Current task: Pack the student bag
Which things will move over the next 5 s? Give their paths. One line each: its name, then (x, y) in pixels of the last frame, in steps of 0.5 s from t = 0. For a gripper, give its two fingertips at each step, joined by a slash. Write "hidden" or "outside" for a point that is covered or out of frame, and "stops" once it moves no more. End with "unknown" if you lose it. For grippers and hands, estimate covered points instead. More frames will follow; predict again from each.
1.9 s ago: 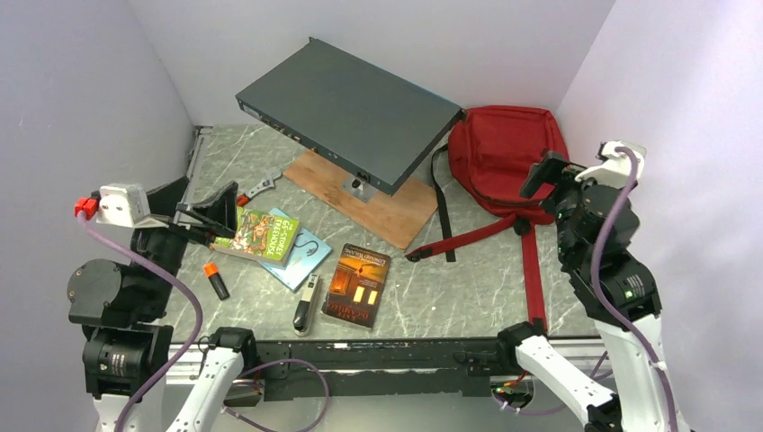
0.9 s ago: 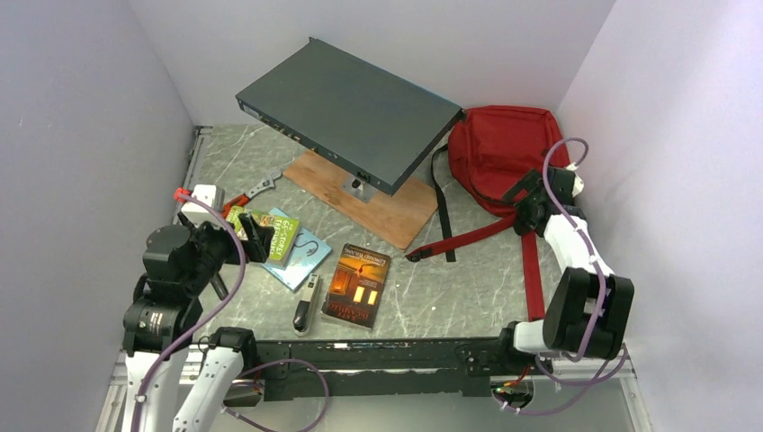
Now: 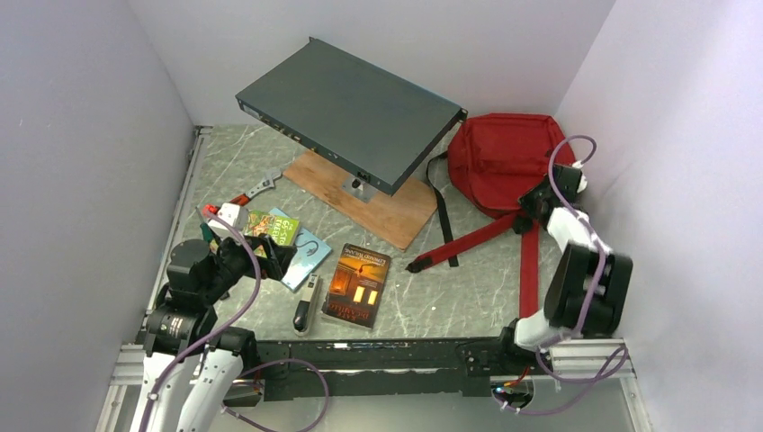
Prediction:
red backpack: (510, 168) (534, 204) (492, 201) (479, 212) (466, 224) (457, 233) (450, 240) (437, 248) (425, 247) (428, 243) (436, 247)
robot's left gripper: (263, 239)/(295, 247) (271, 239)/(301, 247) (330, 272)/(351, 282) (357, 255)/(376, 274) (367, 220)/(395, 240) (414, 235)/(436, 260) (457, 247)/(470, 262) (417, 247)/(417, 247) (396, 238)/(396, 238) (407, 223)/(407, 223) (445, 227)/(445, 227)
robot's right gripper: (520, 201)/(520, 201) (539, 189)/(539, 189) (496, 183)/(496, 183) (479, 200)/(479, 200) (467, 197)/(467, 197) (462, 216)/(462, 216) (458, 226)/(459, 225) (460, 216)/(486, 210) (455, 229)/(478, 216) (471, 231)/(500, 225) (464, 223)/(476, 225)

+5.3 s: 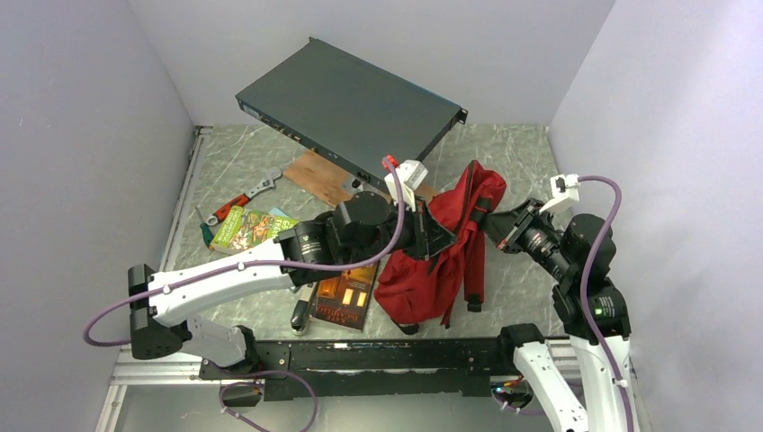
red backpack: (440, 249) (453, 256) (460, 257) (463, 265) (455, 273) (453, 279) (457, 288) (457, 287) (462, 284) (473, 264) (483, 247)
robot's left gripper: (456, 239)/(456, 239) (476, 239)/(476, 239) (493, 223)/(493, 223) (463, 282)/(463, 282) (438, 283)/(438, 283) (432, 273)/(434, 275) (402, 267)/(423, 294) (367, 298)/(399, 298) (416, 267)/(416, 267) (444, 207)/(444, 207) (434, 195)/(462, 209)
robot's right gripper: (478, 214)/(478, 214) (488, 206)/(488, 206) (517, 243)/(518, 244) (548, 244)/(569, 259) (471, 255)/(485, 265) (473, 242)/(491, 254) (465, 249)/(489, 258) (460, 256)/(483, 264) (463, 256)/(486, 264) (459, 263)/(476, 270) (445, 273)/(456, 279)

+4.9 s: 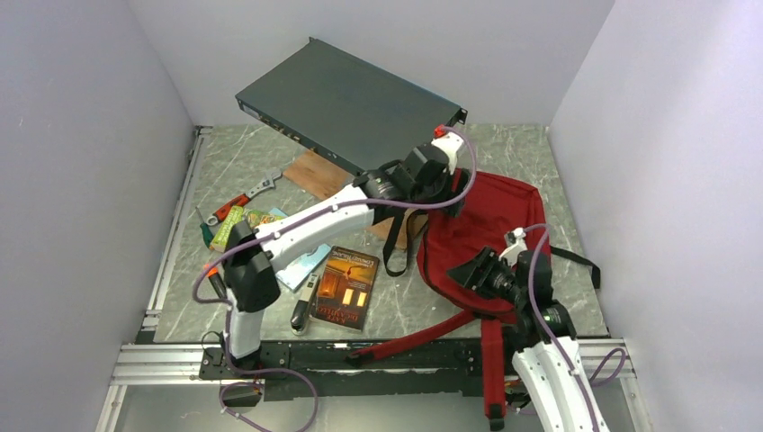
red backpack: (483, 247) (483, 247) (485, 248) (482, 245) (473, 246) (472, 246) (475, 241) (476, 241) (480, 236) (552, 159) (516, 181)
robot's left gripper: (437, 191)/(464, 204) (409, 250)/(436, 270) (412, 283)/(438, 296) (416, 269)/(417, 269) (411, 263)/(411, 263) (416, 268)/(416, 268) (439, 239)/(439, 239) (447, 234)/(447, 234) (454, 204)/(477, 216) (400, 201)/(422, 227) (381, 231)/(401, 256)
robot's right gripper: (447, 272)/(458, 278) (475, 225)/(494, 237) (525, 226)/(536, 239) (520, 230)/(527, 238) (482, 224)/(501, 236) (439, 249)/(463, 247) (441, 251)/(467, 248) (439, 260)/(464, 252) (497, 224)/(497, 224) (580, 131)/(580, 131) (503, 166)/(503, 166)

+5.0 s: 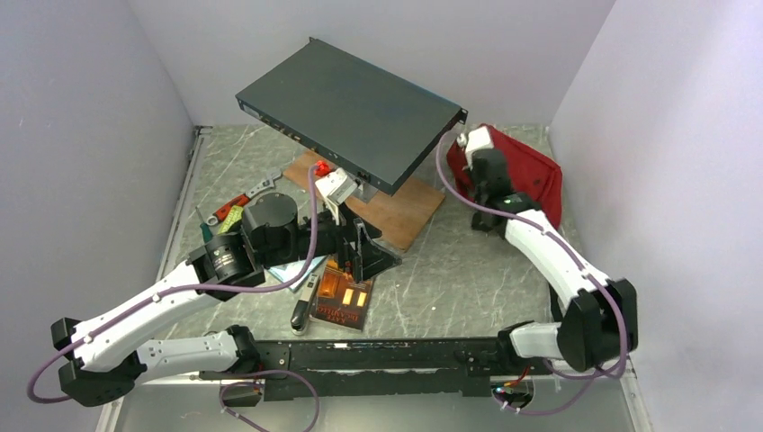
red backpack: (513, 184) (502, 217) (469, 243) (468, 244) (467, 244) (466, 244) (466, 245) (462, 243) (454, 239) stops
robot's left gripper: (381, 233)/(401, 258) (378, 239)/(400, 259) (341, 255)/(368, 266) (372, 282)/(400, 282) (394, 279)/(420, 273) (407, 288)/(410, 288) (407, 291)/(410, 291) (413, 295)/(414, 295) (412, 303)/(417, 304) (400, 274)/(422, 294) (447, 235)/(474, 250)
robot's right gripper: (497, 178)/(497, 178) (461, 230)/(465, 229) (402, 291)/(430, 285) (488, 244)/(513, 262) (507, 245)/(515, 252) (496, 246)/(505, 255) (498, 253)/(500, 255) (473, 244)/(473, 244) (455, 226)/(455, 226) (454, 235)/(467, 240) (494, 237)/(510, 251)

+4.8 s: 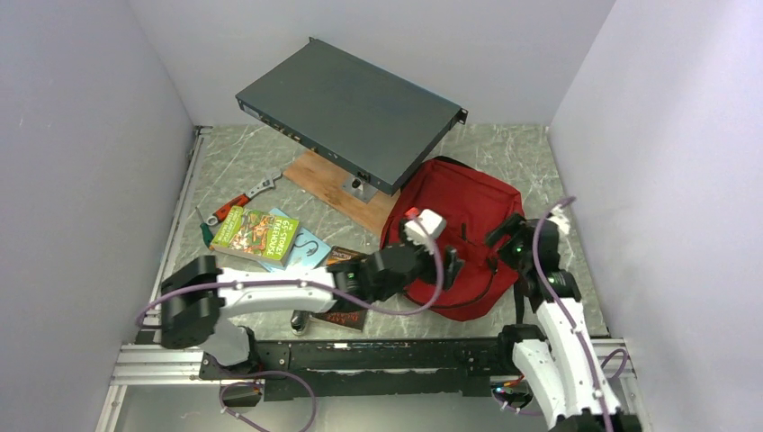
robot's left gripper: (433, 242)/(462, 262) (450, 224)/(472, 232) (462, 234)/(471, 236) (462, 236)/(462, 236) (462, 235)/(462, 235) (429, 222)/(429, 222) (419, 220)/(423, 222) (371, 234)/(397, 259) (301, 262)/(333, 275) (285, 296)/(320, 298) (290, 301)/(311, 302)
robot's right gripper: (486, 235)/(509, 253) (477, 251)/(490, 262) (472, 251)/(485, 260) (467, 249)/(482, 259) (464, 249)/(479, 257) (480, 254)/(480, 254) (475, 248)/(489, 256) (449, 253)/(469, 257) (451, 244)/(474, 248) (414, 267)/(435, 264) (413, 269)/(434, 266)

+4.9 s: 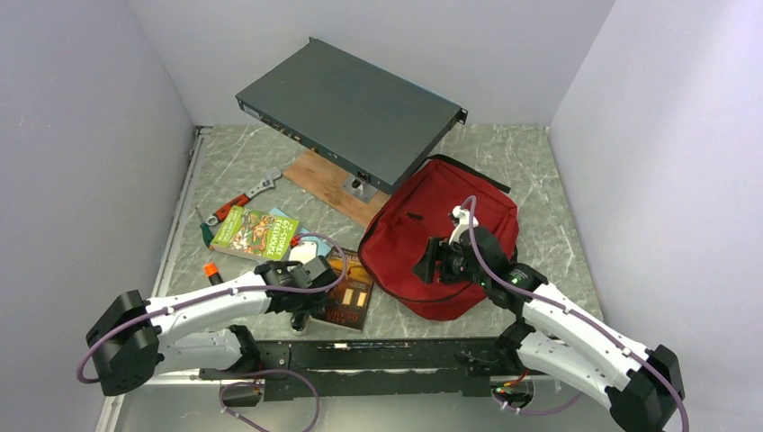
beige and black stapler: (304, 303) (305, 303) (304, 290) (359, 276) (387, 269) (382, 259) (378, 258) (401, 255) (433, 252) (450, 258) (436, 274)
robot's left gripper: (287, 302)/(313, 303) (298, 301)/(307, 302) (295, 288)/(304, 288) (348, 275)/(354, 275) (385, 270)/(390, 268) (376, 261)/(382, 258) (373, 261)/(379, 258) (373, 260)/(378, 257) (380, 258)/(401, 254) (402, 246)/(422, 247) (403, 233)/(420, 234)
robot's right gripper: (413, 269)/(435, 266) (412, 267)/(433, 265) (434, 259)/(458, 261) (426, 243)/(448, 248) (397, 296)/(412, 288) (386, 291)/(398, 287) (388, 283)/(396, 280) (391, 277)/(392, 277) (445, 269)/(445, 269) (457, 279)/(457, 279) (445, 294)/(445, 294)

